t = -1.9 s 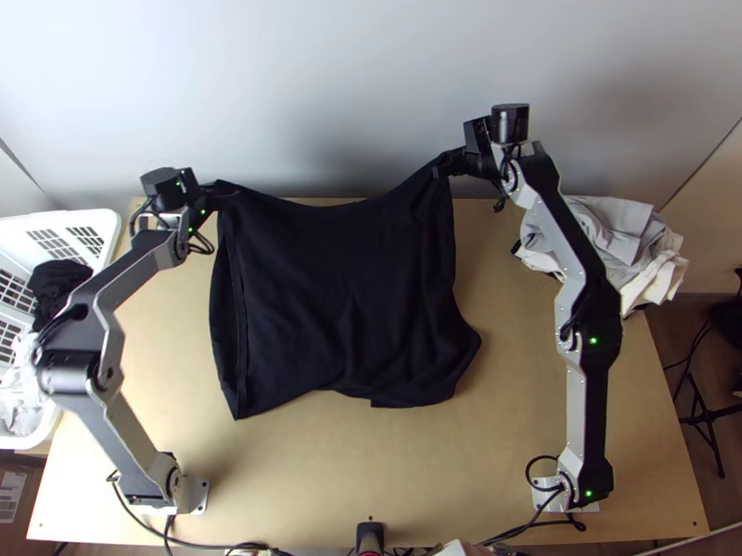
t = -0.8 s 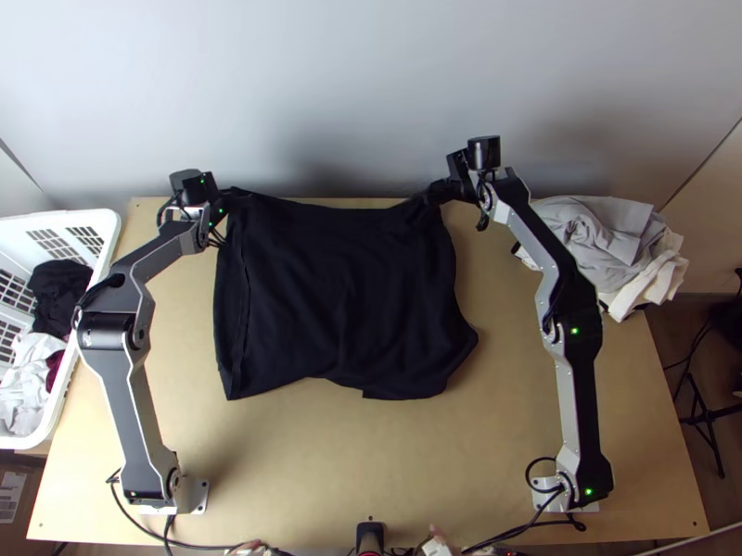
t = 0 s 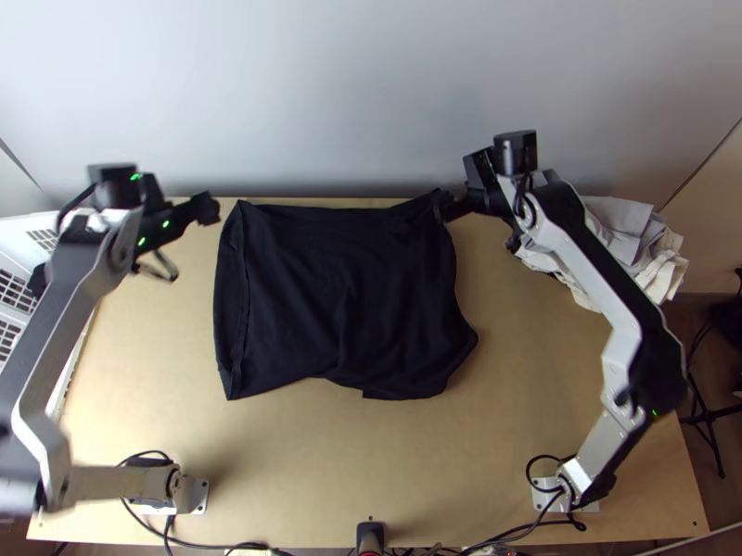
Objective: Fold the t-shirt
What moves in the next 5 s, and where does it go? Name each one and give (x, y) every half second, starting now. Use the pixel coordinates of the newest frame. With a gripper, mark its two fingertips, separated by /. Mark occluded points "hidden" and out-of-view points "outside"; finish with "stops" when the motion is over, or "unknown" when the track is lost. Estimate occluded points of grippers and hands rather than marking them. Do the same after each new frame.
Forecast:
robot's left gripper: (183, 216)/(219, 204) (184, 307)/(223, 306) (209, 362)/(244, 369) (220, 382)/(245, 387) (232, 370)/(232, 370) (222, 321)/(222, 321) (216, 290)/(246, 287) (195, 315)/(228, 311) (206, 316)/(228, 317) (218, 319)/(222, 319) (211, 302)/(211, 302)
robot's right gripper: (429, 198)/(466, 182) (440, 256)/(478, 234) (446, 270)/(485, 247) (449, 276)/(487, 254) (452, 279)/(490, 258) (451, 282)/(489, 260) (451, 290)/(488, 268) (451, 291)/(488, 270) (452, 292)/(489, 270) (452, 293)/(489, 271) (426, 372)/(452, 338)

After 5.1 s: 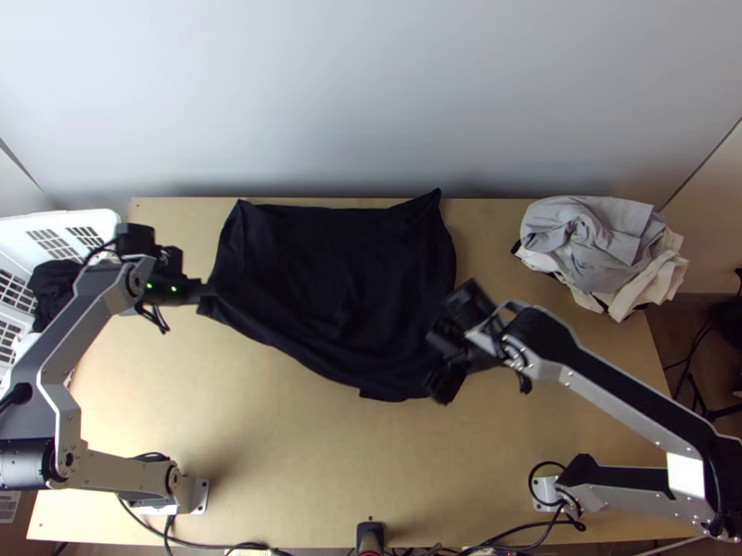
dark navy t-shirt: (345, 287) (341, 284) (339, 279) (339, 279) (339, 279) (339, 281) (339, 289) (340, 298) (343, 327) (344, 325) (344, 316)
robot's left gripper: (205, 294)/(205, 294) (189, 260)/(189, 260) (194, 248)/(194, 248) (197, 250)/(197, 250) (197, 250)/(197, 250) (190, 253)/(190, 253) (179, 282)/(179, 282) (159, 329)/(159, 329) (160, 355)/(160, 355) (152, 343)/(152, 343) (83, 252)/(83, 252)
robot's right gripper: (421, 388)/(444, 351) (392, 439)/(405, 399) (357, 417)/(370, 384) (357, 394)/(370, 368) (369, 384)/(374, 374) (393, 355)/(393, 354) (444, 322)/(444, 321) (482, 331)/(482, 331) (493, 381)/(493, 380) (497, 368)/(497, 367) (530, 283)/(531, 283)

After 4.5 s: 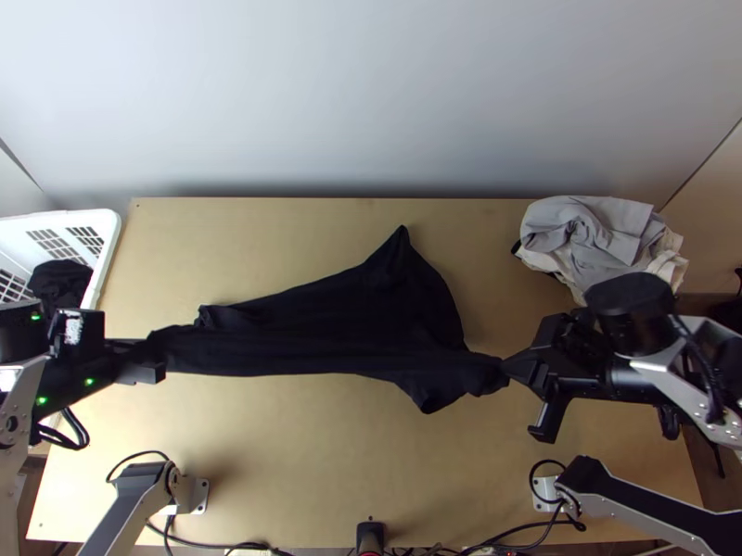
dark navy t-shirt: (344, 325) (344, 316) (344, 306) (342, 311) (339, 373) (342, 357) (340, 335) (341, 321) stops
robot's left gripper: (152, 343)/(152, 343) (83, 252)/(83, 252) outside outside (77, 319)/(77, 319) (156, 307)/(156, 307) (194, 252)/(194, 252) (213, 236)/(213, 236) (219, 234)/(228, 233) (214, 241)/(235, 238) (225, 249)/(243, 247)
robot's right gripper: (497, 368)/(497, 367) (530, 283)/(531, 283) (630, 196)/(630, 196) outside (590, 268)/(590, 267) (467, 235)/(467, 234) (441, 191)/(442, 191) (439, 193)/(439, 193) (433, 201)/(435, 200) (418, 212)/(447, 197) (410, 221)/(440, 204)

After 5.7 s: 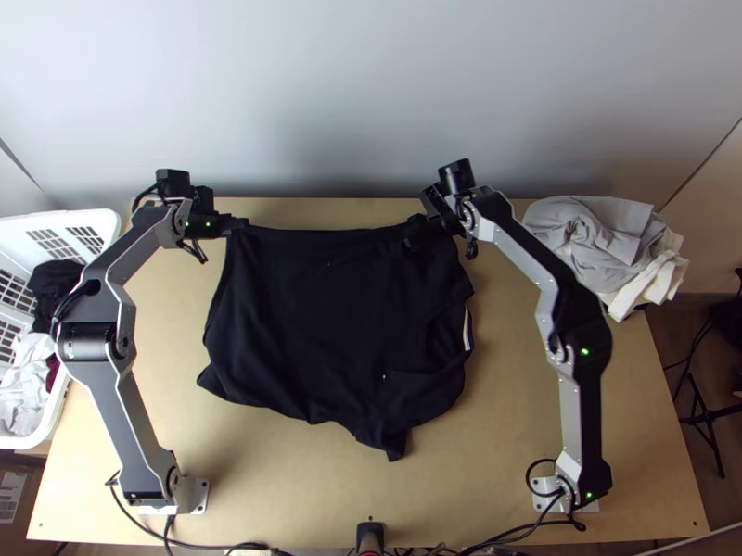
dark navy t-shirt: (342, 322) (342, 319) (342, 319) (342, 317) (338, 310) (333, 302) (332, 305) (332, 315) (333, 327) stops
robot's left gripper: (237, 227)/(237, 227) (236, 214)/(236, 214) (236, 218)/(236, 218) (233, 217)/(233, 217) (223, 202)/(223, 202) (216, 185)/(216, 185) (217, 200)/(217, 200) (211, 232)/(211, 232) (208, 260)/(208, 260) (211, 288)/(211, 288) (197, 306)/(220, 307)
robot's right gripper: (405, 236)/(432, 221) (396, 249)/(418, 236) (400, 242)/(401, 241) (396, 218)/(396, 217) (402, 204)/(402, 204) (401, 200)/(401, 200) (407, 199)/(407, 199) (400, 252)/(400, 252) (402, 284)/(402, 284) (402, 306)/(402, 306) (392, 341)/(414, 309)

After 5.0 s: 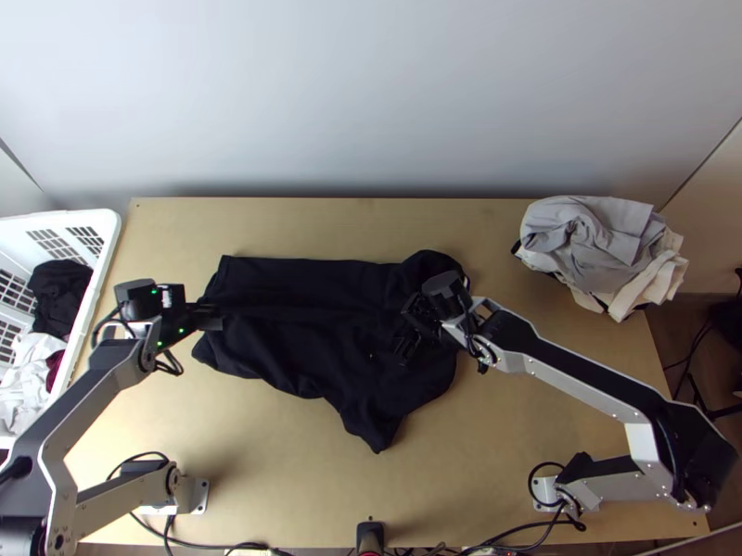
dark navy t-shirt: (336, 331) (336, 331) (336, 331) (337, 331) (339, 331) (339, 331) (338, 330) (336, 324) (336, 313) (343, 300) (344, 293)
robot's left gripper: (197, 306)/(220, 307) (181, 347)/(208, 349) (186, 360)/(212, 362) (201, 358)/(208, 359) (207, 349)/(207, 349) (206, 347)/(206, 347) (204, 346)/(204, 346) (197, 345)/(197, 345) (193, 331)/(193, 331) (195, 292)/(195, 292) (214, 259)/(214, 259)
robot's right gripper: (392, 341)/(414, 309) (419, 351)/(444, 316) (426, 383)/(448, 343) (416, 418)/(430, 373) (404, 445)/(411, 400) (386, 452)/(391, 410) (385, 435)/(385, 433) (406, 381)/(407, 381) (413, 334)/(413, 333) (412, 274)/(412, 274) (418, 235)/(418, 235)

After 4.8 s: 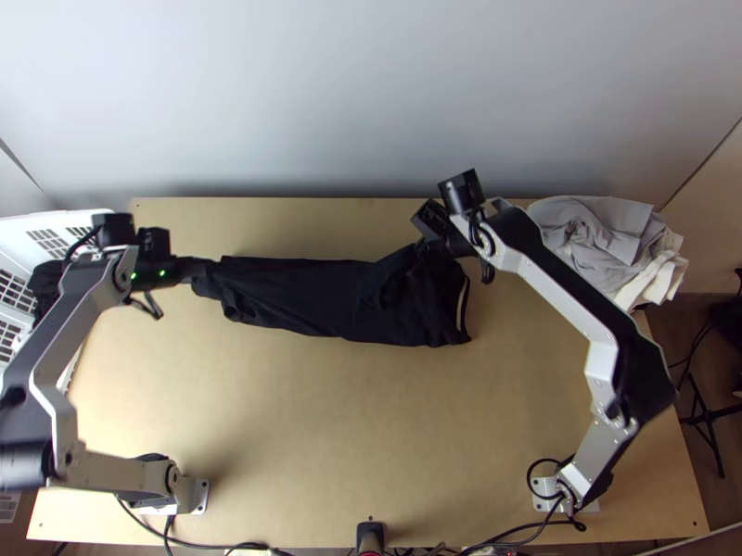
dark navy t-shirt: (344, 295) (344, 290) (344, 289) (344, 292) (344, 292) (345, 292) (348, 291) (349, 285) (363, 281) (390, 288) (402, 292)
robot's left gripper: (204, 268)/(204, 268) (224, 255)/(224, 255) (233, 254)/(234, 254) (215, 258)/(244, 257) (209, 276)/(240, 276) (225, 287)/(247, 287) (243, 286)/(246, 286) (246, 247)/(248, 247) (285, 238)/(288, 238) (352, 252)/(355, 253) (408, 267)/(410, 268)
robot's right gripper: (414, 247)/(414, 247) (423, 230)/(423, 230) (425, 240)/(429, 236) (412, 244)/(439, 218) (384, 283)/(408, 250) (377, 297)/(400, 263) (368, 307)/(389, 274) (370, 322)/(389, 291) (380, 309)/(402, 277) (437, 292)/(468, 260) (471, 306)/(505, 278)

